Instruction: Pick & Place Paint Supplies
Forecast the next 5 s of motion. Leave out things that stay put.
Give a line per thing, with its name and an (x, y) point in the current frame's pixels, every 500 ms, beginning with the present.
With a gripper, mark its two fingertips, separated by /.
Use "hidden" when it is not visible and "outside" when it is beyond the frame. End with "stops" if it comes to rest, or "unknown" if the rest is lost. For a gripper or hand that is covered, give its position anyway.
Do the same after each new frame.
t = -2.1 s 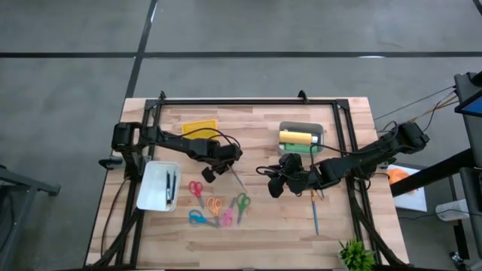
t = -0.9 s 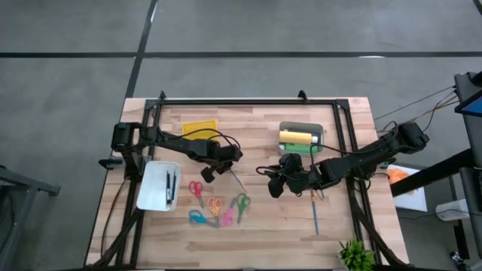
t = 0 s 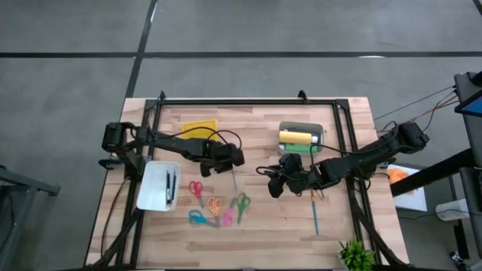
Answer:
light blue paintbrush: (233, 173) (223, 178) (189, 180) (166, 183) (161, 188) (162, 190) (163, 190) stops
robot's left gripper: (231, 168)/(232, 168) (223, 171)/(224, 171) (202, 169)/(203, 169) (170, 167)/(170, 167) (165, 174)/(165, 174) (167, 176)/(168, 176) (171, 178)/(171, 178) (172, 179)/(173, 180) stops

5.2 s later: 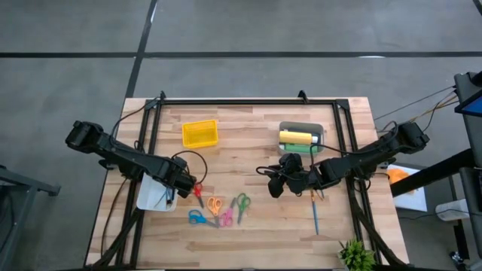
light blue paintbrush: (166, 191) (163, 189) (157, 186) stops
robot's left gripper: (174, 180)/(174, 181) (173, 179)/(176, 181) (172, 178)/(176, 181) (180, 174)/(184, 177) (216, 156)/(219, 160) (227, 165)/(229, 170) stops
robot's right gripper: (265, 171)/(269, 168) (265, 171)/(269, 168) (265, 171)/(269, 168) (265, 171)/(269, 168) (265, 171)/(269, 168) (265, 171)/(269, 168) (265, 171)/(269, 168) (265, 171)/(269, 168) (265, 170)/(269, 166) (275, 174)/(279, 171) (287, 171)/(291, 168)

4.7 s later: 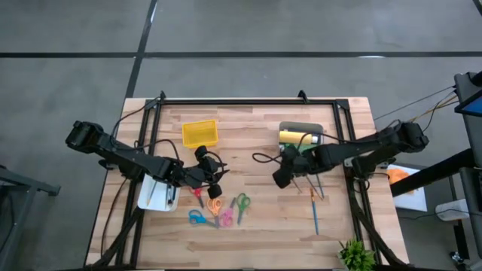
light blue paintbrush: (291, 177) (291, 177) (291, 177) (291, 177) (291, 177) (283, 171) (260, 166) (242, 168) (232, 172) stops
robot's left gripper: (227, 165)/(229, 170) (227, 165)/(229, 170) (227, 165)/(229, 170) (227, 165)/(229, 170) (227, 165)/(229, 170) (227, 165)/(229, 170) (227, 165)/(229, 170) (227, 165)/(229, 170) (219, 165)/(221, 170) (214, 165)/(215, 170) (214, 165)/(215, 170)
robot's right gripper: (281, 172)/(286, 169) (290, 176)/(294, 172) (290, 179)/(294, 176) (290, 179)/(293, 177) (290, 178)/(290, 178) (283, 177)/(284, 177) (254, 172)/(255, 171) (240, 171)/(241, 171) (231, 174)/(231, 174) stops

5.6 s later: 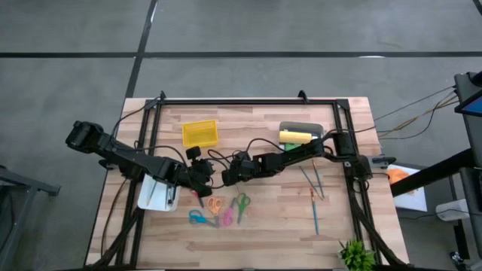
robot's left gripper: (214, 165)/(215, 170) (214, 165)/(215, 170) (214, 165)/(215, 170) (213, 165)/(215, 170) (213, 165)/(215, 170) (213, 165)/(215, 170) (213, 165)/(215, 170) (218, 173)/(221, 175) (221, 165)/(225, 165) (228, 171)/(233, 170) (227, 172)/(231, 170)
robot's right gripper: (232, 176)/(234, 176) (231, 175)/(235, 174) (237, 168)/(240, 166) (251, 179)/(252, 174) (270, 174)/(271, 169) stops

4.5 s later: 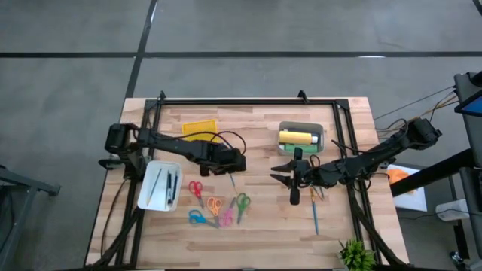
light blue paintbrush: (231, 175) (231, 175) (231, 175) (230, 175) (229, 173) (224, 168) (206, 170) (189, 177) (172, 185) (165, 188) (165, 189)
robot's left gripper: (228, 171)/(233, 170) (227, 172)/(231, 170) (226, 171)/(230, 169) (227, 168)/(228, 168) (227, 168)/(228, 168) (223, 168)/(223, 168) (206, 169)/(207, 168) (181, 169)/(181, 169) (169, 176)/(170, 176) (164, 182)/(165, 182) (166, 184)/(167, 184)

